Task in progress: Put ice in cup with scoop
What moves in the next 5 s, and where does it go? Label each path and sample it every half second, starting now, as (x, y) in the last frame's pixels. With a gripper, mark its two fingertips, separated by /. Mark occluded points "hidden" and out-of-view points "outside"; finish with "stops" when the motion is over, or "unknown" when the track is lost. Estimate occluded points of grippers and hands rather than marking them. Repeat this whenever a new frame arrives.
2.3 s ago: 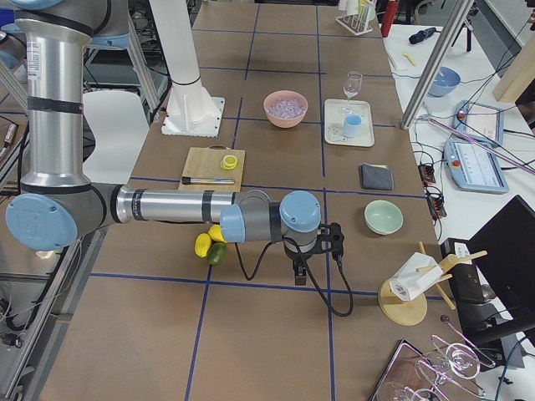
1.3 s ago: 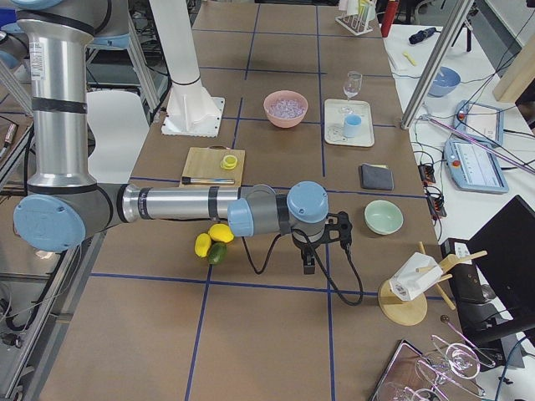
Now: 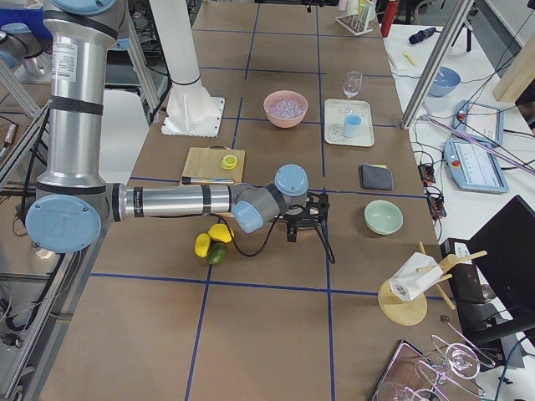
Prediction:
metal scoop: (297, 217) (297, 217) (297, 217) (297, 217) (297, 217) (297, 213) (298, 207) (298, 202) (311, 181) (325, 159) (336, 137)
robot's left gripper: (321, 8)/(309, 13) (321, 11)/(309, 16) (321, 11)/(309, 16) (321, 11)/(309, 16) (321, 11)/(309, 16) (322, 11)/(309, 16) (322, 11)/(310, 16) (322, 13)/(309, 18) (318, 26)/(304, 29) (317, 29)/(303, 32) (319, 32)/(304, 35)
robot's right gripper: (295, 212)/(293, 237) (283, 204)/(282, 226) (275, 201)/(274, 221) (271, 206)/(270, 226) (270, 210)/(269, 224) (269, 211)/(268, 222) (268, 214)/(267, 220) (267, 203)/(267, 208) (277, 185)/(277, 190) (289, 171)/(291, 176) (308, 150)/(311, 153)

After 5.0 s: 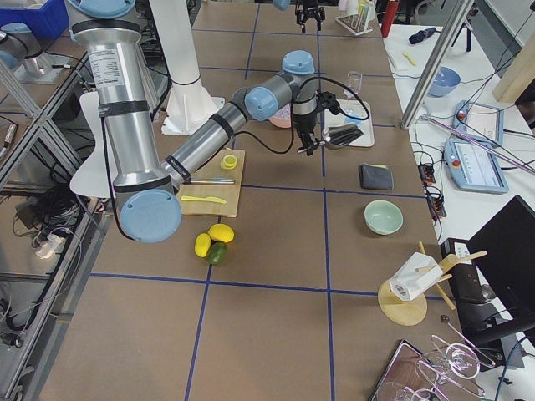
metal scoop: (338, 138) (317, 132) (296, 125) (290, 122) (290, 119) (289, 116) (289, 115) (290, 114) stops
robot's left gripper: (319, 32)/(304, 34) (314, 46)/(299, 47) (309, 67)/(292, 69) (297, 86)/(280, 88) (295, 88)/(277, 90) (293, 92)/(276, 94) (285, 101)/(268, 101) (283, 102)/(266, 102) (287, 100)/(270, 101) stops
robot's right gripper: (307, 151)/(310, 155) (299, 145)/(303, 147) (280, 133)/(284, 134) (274, 130)/(279, 130) (275, 127)/(280, 128) (276, 126)/(281, 126) (276, 125)/(281, 126) (276, 124)/(281, 125) stops

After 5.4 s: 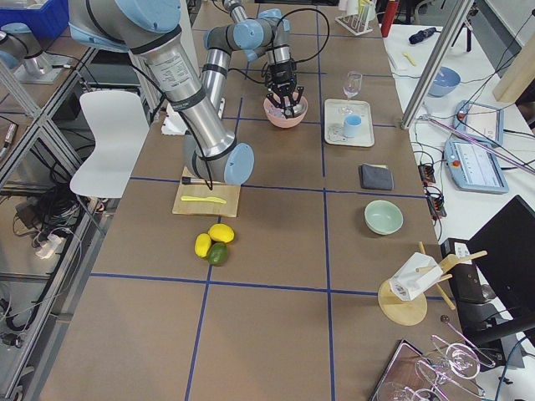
robot's right gripper: (288, 119)/(294, 118) (294, 116)/(299, 114) (291, 111)/(296, 110) (291, 108)/(296, 107) (296, 106)/(301, 104) (296, 106)/(301, 104) (292, 105)/(297, 104) (291, 106)/(295, 104) (289, 106)/(293, 105) (288, 108)/(293, 107) (287, 111)/(291, 110)

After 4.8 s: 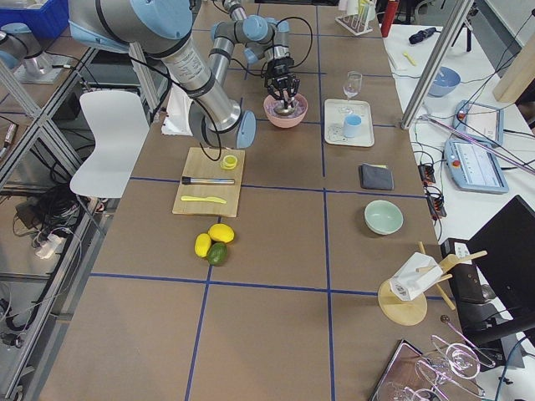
metal scoop: (284, 107) (284, 109) (284, 110) (284, 112) (286, 112) (288, 112) (290, 112) (292, 109) (295, 106) (301, 96) (305, 93)
robot's right gripper: (287, 110)/(292, 109) (286, 113)/(291, 112) (287, 117)/(291, 116) (287, 122)/(291, 121) (287, 127)/(292, 125) (287, 130)/(292, 129) (288, 129)/(293, 128) (288, 128)/(293, 127) (289, 125)/(294, 124) (291, 119)/(295, 120) (293, 115)/(297, 116)

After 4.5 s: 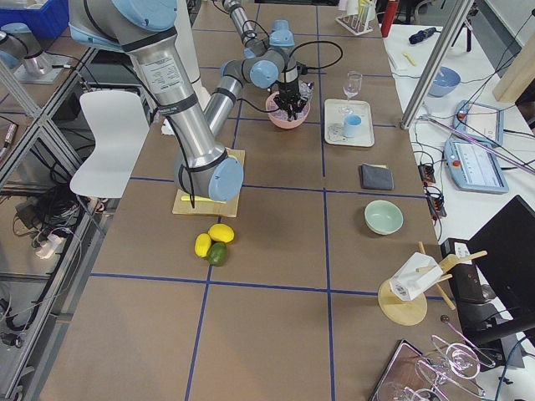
metal scoop: (302, 95) (305, 92) (312, 99) (319, 108) (331, 109) (340, 109) (339, 112) stops
robot's left gripper: (289, 97)/(272, 97) (290, 94)/(273, 94) (297, 82)/(280, 83) (305, 70)/(289, 72) (314, 58)/(298, 60) (320, 50)/(305, 51) stops
robot's right gripper: (291, 118)/(295, 119) (293, 115)/(297, 116) (293, 118)/(297, 119) (300, 125)/(304, 127) (311, 126)/(315, 128) (319, 123)/(323, 125) (321, 125)/(324, 127) (317, 125)/(320, 127) (316, 124)/(319, 126) (318, 122)/(322, 124) (321, 115)/(325, 117)

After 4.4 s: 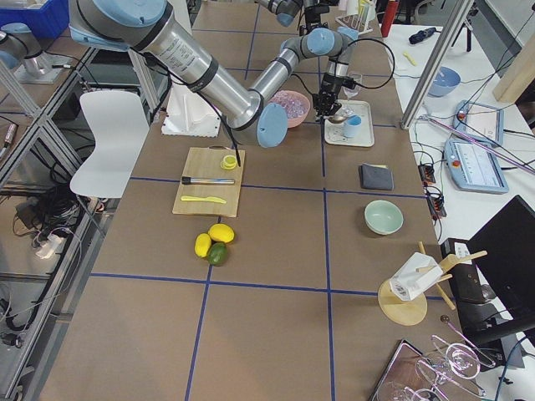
metal scoop: (339, 117) (340, 115) (341, 114) (341, 112) (340, 116) (337, 128) (335, 141) (335, 155) (340, 174) (345, 192) (333, 202)
robot's left gripper: (323, 47)/(308, 49) (322, 47)/(307, 49) (322, 47)/(307, 49) (322, 47)/(307, 50) (322, 46)/(307, 48) (323, 39)/(309, 42) (324, 36)/(311, 41) (331, 22)/(320, 30) (330, 19)/(322, 27) stops
robot's right gripper: (317, 122)/(321, 124) (321, 116)/(325, 117) (323, 116)/(327, 117) (324, 114)/(328, 116) (321, 120)/(326, 121) (311, 139)/(316, 141) (303, 152)/(307, 155) (309, 166)/(312, 169) (311, 176)/(314, 179) (310, 196)/(311, 201) (302, 210)/(302, 215)

